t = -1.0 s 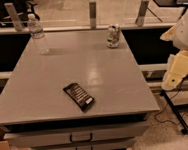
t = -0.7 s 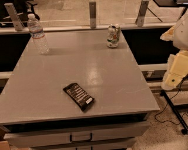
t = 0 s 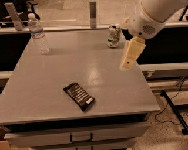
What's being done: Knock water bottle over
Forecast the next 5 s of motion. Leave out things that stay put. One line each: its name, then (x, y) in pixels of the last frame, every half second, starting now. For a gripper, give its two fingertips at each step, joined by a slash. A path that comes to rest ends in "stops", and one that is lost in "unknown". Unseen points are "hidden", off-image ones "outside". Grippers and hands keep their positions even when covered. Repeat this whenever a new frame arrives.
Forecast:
clear plastic water bottle: (38, 35) (38, 35) (38, 35) (38, 35) (38, 35) (38, 35) (38, 35) (38, 35) (36, 35) (44, 28) (58, 27)
robot gripper with yellow fingers: (124, 70)/(122, 62) (96, 59)/(95, 52) (91, 59)/(90, 52) (75, 54)/(74, 47) (59, 49)/(58, 42) (45, 46)/(45, 37) (36, 45)/(37, 36) (30, 44)/(32, 34) (28, 39)/(30, 34) (37, 31)/(38, 27) (52, 32)/(53, 27)

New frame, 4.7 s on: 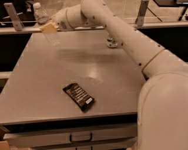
clear plastic water bottle: (47, 25) (63, 28) (78, 34) (89, 41) (93, 46) (92, 48) (92, 50) (92, 50) (92, 50) (92, 53) (92, 57)
robot gripper with yellow fingers: (40, 29)/(42, 25) (57, 33)/(59, 28) (72, 39)/(73, 33) (83, 46)/(84, 39) (87, 51)/(88, 45) (86, 54)/(87, 47) (85, 58)/(87, 48) (84, 60)/(86, 47) (85, 56)/(87, 43) (88, 49)/(89, 39) (104, 40)/(103, 33)

